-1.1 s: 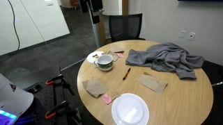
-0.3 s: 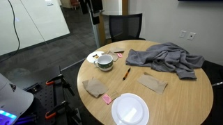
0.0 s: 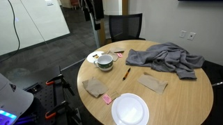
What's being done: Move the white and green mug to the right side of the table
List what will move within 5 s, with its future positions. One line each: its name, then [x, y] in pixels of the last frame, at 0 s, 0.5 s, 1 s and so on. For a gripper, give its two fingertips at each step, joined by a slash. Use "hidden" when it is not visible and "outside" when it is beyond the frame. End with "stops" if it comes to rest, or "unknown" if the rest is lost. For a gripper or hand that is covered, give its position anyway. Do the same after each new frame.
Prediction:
white and green mug: [105, 63] [105, 63] [105, 63] [105, 63] [105, 63] [105, 63] [105, 63] [106, 62] [107, 62] [108, 62] [109, 65]
gripper: [99, 29]/[89, 21] [95, 38]/[89, 30] [91, 47]/[91, 39] [93, 56]/[95, 47] [96, 60]/[99, 52] [100, 63]/[102, 55] [101, 67]/[103, 59] [104, 67]/[104, 62] [106, 65]/[106, 64] [107, 66]/[107, 65] [108, 69]/[108, 68]

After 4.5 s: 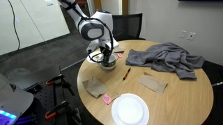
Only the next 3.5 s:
white and green mug: [108, 61] [109, 64] [110, 67] [111, 69] [111, 72] stops
gripper: [107, 66]/[107, 65] [108, 68]/[108, 67] [108, 73]/[108, 72] [107, 80]/[108, 78] [102, 80]/[108, 72] [97, 69]/[103, 60] [94, 54]/[97, 45] [92, 48]/[95, 39]

